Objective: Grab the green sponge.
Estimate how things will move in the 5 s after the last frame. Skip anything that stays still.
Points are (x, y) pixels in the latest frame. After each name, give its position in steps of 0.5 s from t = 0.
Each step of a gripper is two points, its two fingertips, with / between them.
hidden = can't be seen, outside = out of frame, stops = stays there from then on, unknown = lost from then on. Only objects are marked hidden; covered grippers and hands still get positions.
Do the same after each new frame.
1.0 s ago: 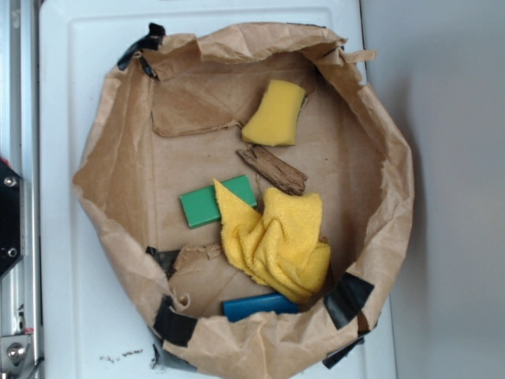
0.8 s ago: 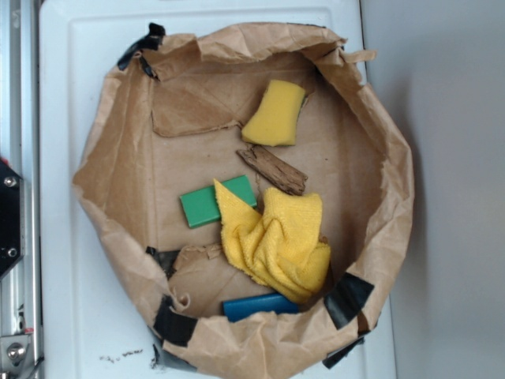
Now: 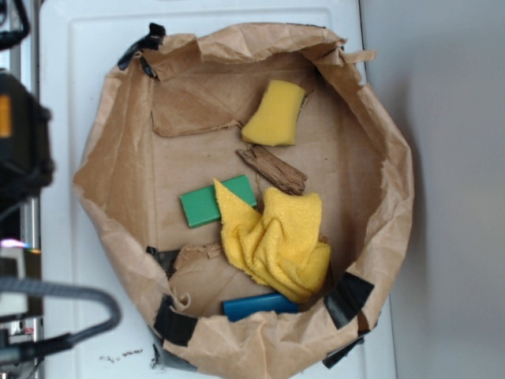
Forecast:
black robot gripper: (24, 257)/(16, 130) (53, 255)/(40, 132) (230, 233)/(207, 130) (257, 190)/(229, 104) (249, 175)/(219, 88) (295, 161)/(263, 86) (289, 152)/(260, 75) (285, 142)/(258, 71) (281, 133)/(256, 67) (300, 144)/(254, 89) (298, 136)/(262, 96)

